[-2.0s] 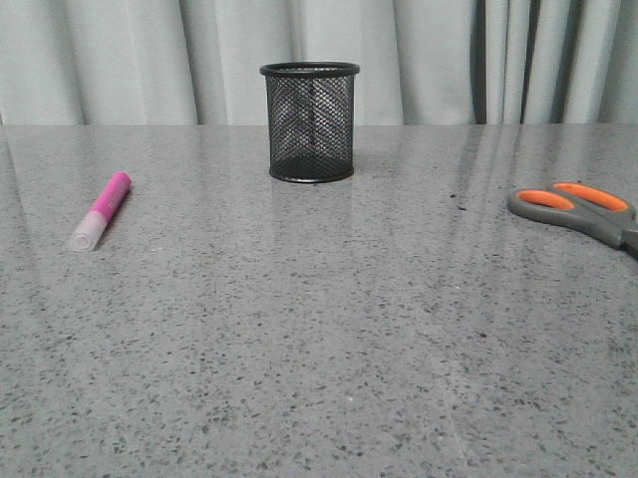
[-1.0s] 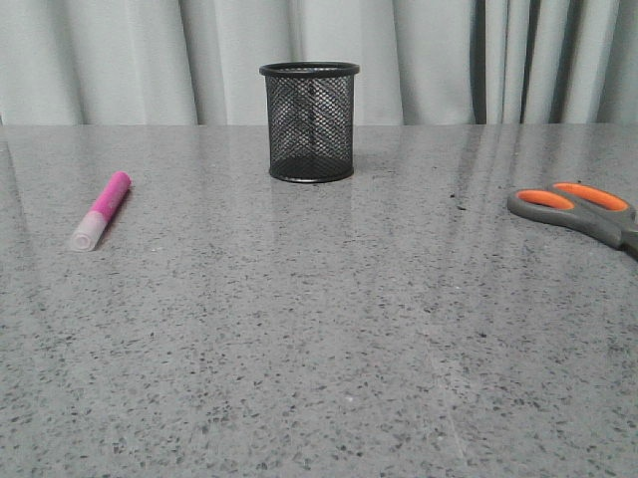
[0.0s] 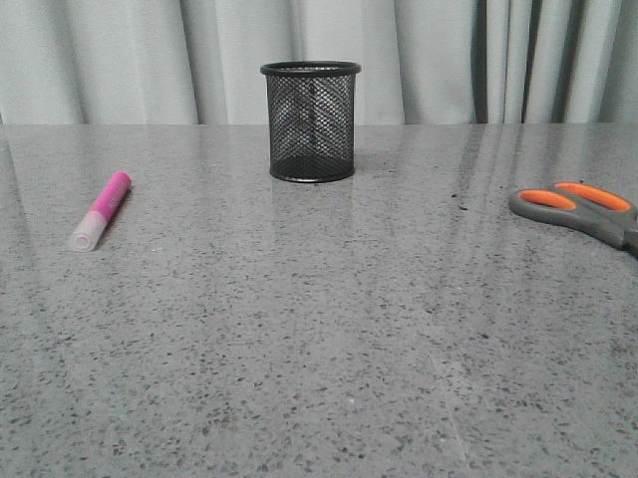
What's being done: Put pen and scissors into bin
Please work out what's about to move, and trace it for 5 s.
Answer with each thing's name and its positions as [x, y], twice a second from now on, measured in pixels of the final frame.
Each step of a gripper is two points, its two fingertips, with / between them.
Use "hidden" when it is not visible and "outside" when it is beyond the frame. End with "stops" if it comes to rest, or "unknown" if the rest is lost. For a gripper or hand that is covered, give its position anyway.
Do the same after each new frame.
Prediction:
pink pen: [102, 210] [102, 210] [102, 210] [102, 210] [98, 210] hidden hidden hidden [299, 75] [297, 99] [297, 105]
black mesh bin: [310, 122] [310, 122] [310, 122] [310, 122] [310, 122] [310, 122] [308, 121] [303, 121] [297, 121] stops
robot's left gripper: outside outside [62, 164]/[98, 153] [117, 207]/[152, 202] [129, 218]/[148, 216] [222, 81]/[231, 78] outside [306, 5]/[315, 1] [311, 16]/[321, 12] outside outside

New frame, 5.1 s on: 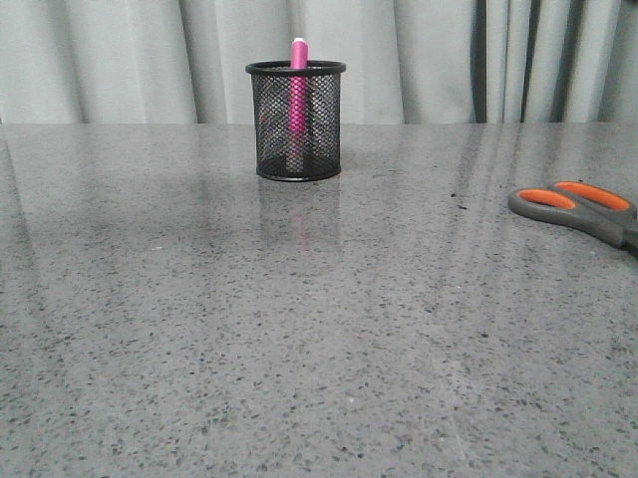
pink pen: [297, 105] [297, 105] [297, 105] [297, 105] [293, 104] [287, 103] [281, 101] [278, 101] stops
grey and orange scissors: [588, 214] [588, 214] [588, 214] [569, 195] [490, 145] [383, 84] [298, 41] [296, 66] [283, 68] [275, 68] [275, 68]
robot's right gripper: [634, 7]/outside [616, 204]/outside [604, 271]/outside [620, 277]/outside outside outside [290, 32]/[309, 33] [286, 68]/[305, 68] [271, 59]/[315, 60] outside outside

